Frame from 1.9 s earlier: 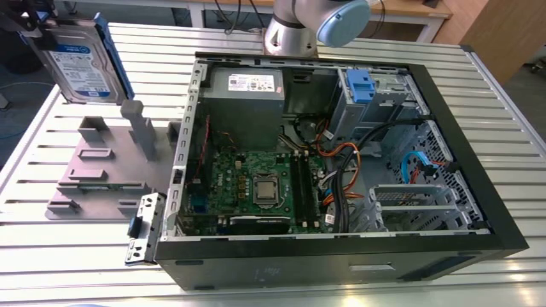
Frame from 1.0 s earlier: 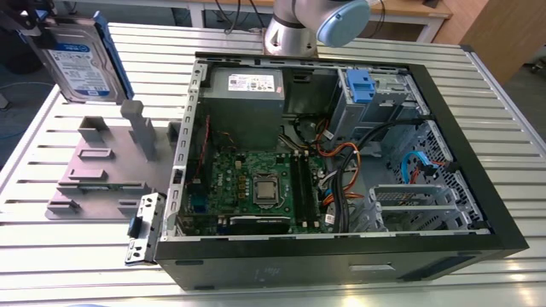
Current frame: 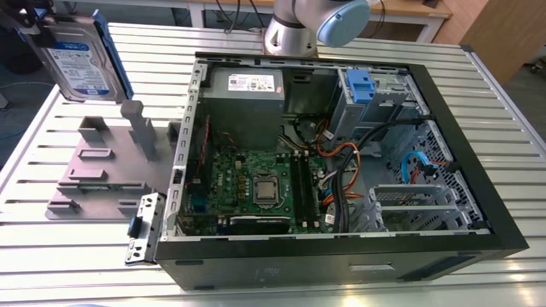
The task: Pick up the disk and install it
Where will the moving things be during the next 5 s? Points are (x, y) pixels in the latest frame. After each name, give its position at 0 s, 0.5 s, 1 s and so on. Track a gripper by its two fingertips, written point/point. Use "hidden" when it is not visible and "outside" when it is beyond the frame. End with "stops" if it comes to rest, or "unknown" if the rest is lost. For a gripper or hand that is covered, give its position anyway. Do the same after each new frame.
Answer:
gripper: (58, 35)/(49, 46) (57, 34)/(49, 45) (57, 33)/(48, 44) (56, 33)/(48, 44) (56, 32)/(47, 43) (55, 31)/(47, 42) (55, 30)/(47, 41) (55, 30)/(46, 41) (54, 29)/(45, 40) stops

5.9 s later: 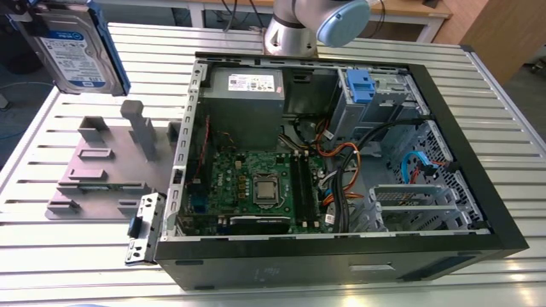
hard disk in blue caddy: (78, 51) (78, 50) (77, 49) (77, 48) (76, 47) (76, 46) (75, 45) (75, 44) stops
gripper: (51, 24)/(42, 35) (51, 23)/(42, 34) (50, 22)/(41, 33) (50, 21)/(41, 32) (49, 20)/(40, 31) (48, 18)/(39, 29) (47, 16)/(37, 27) (46, 15)/(36, 26) (45, 13)/(35, 24) stops

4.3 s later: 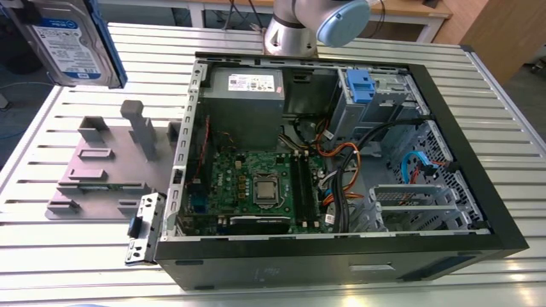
hard disk in blue caddy: (73, 42) (73, 41) (72, 39) (71, 38) (71, 37) (70, 35) (69, 33) (68, 32) (67, 30) stops
gripper: (44, 12)/(35, 23) (43, 10)/(34, 21) (42, 9)/(33, 19) (41, 7)/(31, 18) (40, 5)/(30, 16) (39, 3)/(29, 14) (38, 1)/(28, 12) outside/(26, 10) outside/(25, 8) outside/(24, 6) outside/(22, 4)

